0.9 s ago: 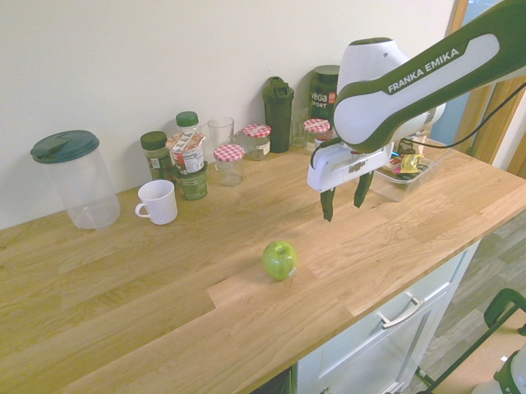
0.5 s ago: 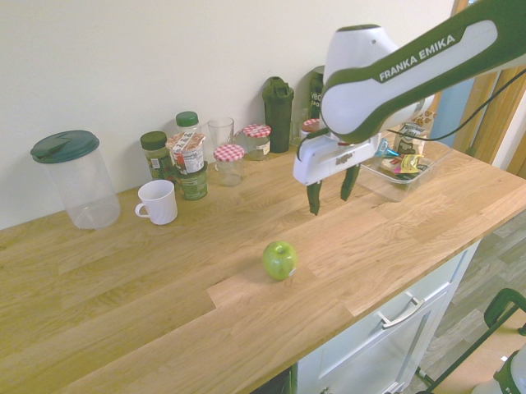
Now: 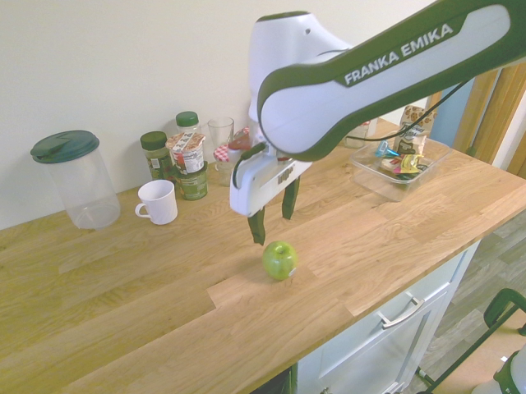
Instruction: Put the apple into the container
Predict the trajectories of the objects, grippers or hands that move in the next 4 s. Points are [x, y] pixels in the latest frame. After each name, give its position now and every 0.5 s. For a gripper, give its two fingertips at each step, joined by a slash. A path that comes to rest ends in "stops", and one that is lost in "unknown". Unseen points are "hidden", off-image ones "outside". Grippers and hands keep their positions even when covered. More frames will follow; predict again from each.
green apple: [279, 260] [279, 260] [279, 260] [278, 252] [345, 149] [405, 153] [400, 161] [390, 169] [381, 176]
robot gripper: [260, 244]/[287, 218] [270, 277]/[289, 248] [272, 281]/[291, 252] [271, 273]/[288, 245] [334, 165]/[358, 151] [392, 167]/[416, 154] [387, 165]/[412, 154] [378, 164]/[403, 154] [370, 163]/[395, 154]

